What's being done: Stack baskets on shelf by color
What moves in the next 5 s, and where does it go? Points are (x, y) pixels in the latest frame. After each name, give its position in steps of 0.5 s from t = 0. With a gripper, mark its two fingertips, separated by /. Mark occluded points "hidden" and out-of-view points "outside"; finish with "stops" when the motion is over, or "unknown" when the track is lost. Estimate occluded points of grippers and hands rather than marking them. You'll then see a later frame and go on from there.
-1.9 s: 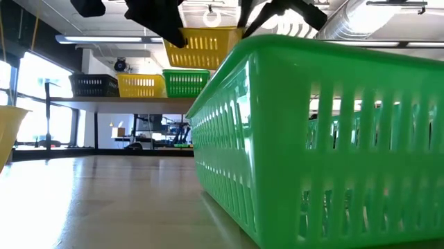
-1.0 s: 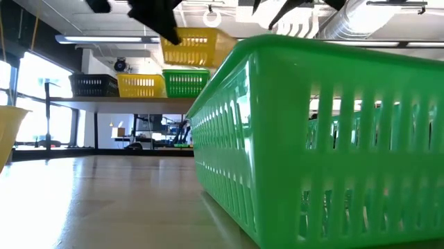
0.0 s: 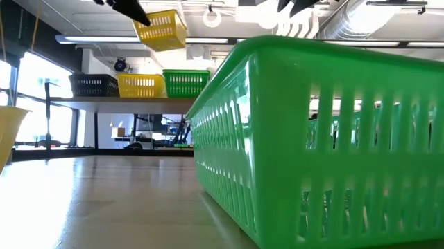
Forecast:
yellow plastic basket: (161, 30) (153, 54) (147, 71) (144, 79) (144, 85) stops
robot's left gripper: (150, 25)/(150, 25) (137, 51)/(137, 51) (140, 66)/(140, 66) (140, 71)/(139, 71) (139, 66)/(136, 65) (146, 55)/(144, 53) (172, 35)/(170, 33) (172, 34)/(171, 35) (175, 31)/(174, 32) stops
robot's right gripper: (277, 13)/(287, 18) (279, 25)/(287, 28) (279, 28)/(288, 31) (279, 28)/(288, 31) (282, 34)/(290, 37) (307, 59)/(316, 60) (329, 82)/(340, 81) (345, 106)/(355, 104) (358, 134)/(368, 131) (358, 142)/(366, 139) (363, 149)/(369, 148)

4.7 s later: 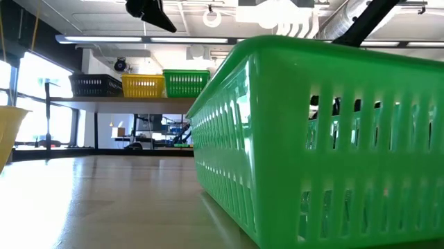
black plastic basket: hidden hidden hidden hidden hidden hidden (174, 53) (171, 54) (166, 54) (154, 41) (142, 28)
robot's left gripper: (175, 31)/(174, 31) (176, 31)/(175, 31) (184, 27)/(183, 26) (189, 19)/(186, 16) outside outside (156, 9)/(143, 4) (158, 37)/(145, 36) (147, 52)/(140, 53) (137, 46)/(137, 46) (111, 37)/(111, 37)
robot's right gripper: (364, 149)/(372, 146) (364, 147)/(364, 147) (342, 121)/(342, 121) (320, 99)/(320, 99) (287, 90)/(287, 90) (234, 66)/(234, 66) (212, 60)/(212, 60) (208, 57)/(208, 57) (203, 45)/(203, 45) (198, 41)/(205, 47) (200, 11)/(211, 24)

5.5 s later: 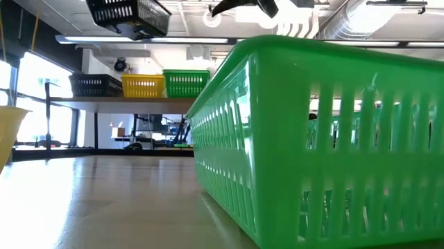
black plastic basket: (130, 15) (117, 19) (109, 28) (106, 40) (102, 53) (106, 60) (106, 65) (102, 69) (98, 81) stops
robot's left gripper: (102, 6)/(102, 6) (95, 15)/(95, 15) (83, 24)/(83, 24) (90, 43)/(90, 43) (84, 46)/(84, 46) (87, 51)/(87, 51) (92, 56)/(92, 56) (91, 57)/(90, 57) (92, 57)/(88, 57) (103, 53)/(101, 50) (93, 36)/(91, 30)
robot's right gripper: (200, 1)/(210, 13) (202, 19)/(210, 29) (209, 32)/(214, 42) (214, 38)/(218, 46) (216, 40)/(219, 48) (216, 40)/(219, 48) (216, 40)/(219, 48) (216, 40)/(219, 48) (216, 40)/(219, 48) (216, 40)/(219, 48) (227, 43)/(233, 53)

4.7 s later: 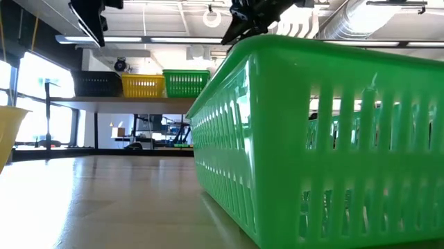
green plastic basket: (326, 142) (326, 142) (326, 142) (326, 142) (326, 142) (292, 111) (246, 69) (200, 28) (189, 30) (188, 43) (189, 50)
robot's left gripper: (103, 45)/(101, 41) (85, 30)/(81, 23) (90, 20)/(84, 11) (88, 19)/(82, 10) (88, 19)/(82, 10) (88, 19)/(82, 10) (89, 20)/(83, 11) (93, 27)/(89, 20) (95, 31)/(91, 25) stops
robot's right gripper: (221, 44)/(225, 53) (229, 33)/(236, 45) (264, 7)/(279, 22) (302, 35)/(322, 49) (330, 116)/(352, 122) (343, 148)/(346, 148) (265, 75)/(265, 75) (214, 22)/(215, 22) (216, 44)/(216, 44) (207, 43)/(207, 43) (208, 58)/(208, 58)

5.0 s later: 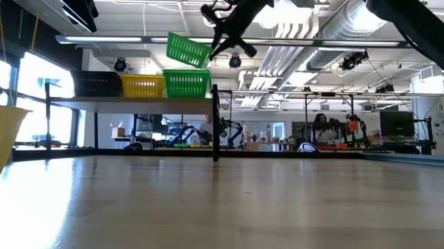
green plastic basket: (189, 50) (194, 55) (191, 63) (190, 73) (189, 80) stops
robot's left gripper: (94, 31)/(91, 25) (94, 31)/(91, 24) (94, 31)/(91, 24) (94, 31)/(91, 24) (95, 33)/(93, 27) (72, 15)/(66, 4) outside outside outside outside outside
robot's right gripper: (208, 58)/(208, 58) (212, 62)/(212, 62) (211, 68)/(211, 68) (207, 65)/(212, 69) (199, 54)/(204, 60) (192, 24)/(198, 31) (186, 7)/(192, 15) (187, 6)/(193, 14) (192, 5)/(197, 13) (196, 9)/(202, 17) (198, 10)/(203, 18)

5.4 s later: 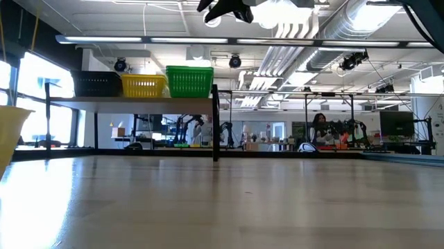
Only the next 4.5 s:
yellow plastic basket: (8, 138) (12, 140) (47, 97) (105, 49) (127, 31) (138, 19) (146, 51) (148, 63) (146, 69) (145, 74)
robot's left gripper: outside outside outside outside outside (123, 8)/(123, 8) (135, 38)/(135, 38) (140, 53)/(139, 53) (138, 58)/(138, 58) (140, 63)/(139, 63)
robot's right gripper: (199, 11)/(204, 19) (203, 8)/(208, 16) outside/(228, 1) (237, 3)/(240, 10) (239, 12)/(242, 18) (238, 16)/(242, 21) stops

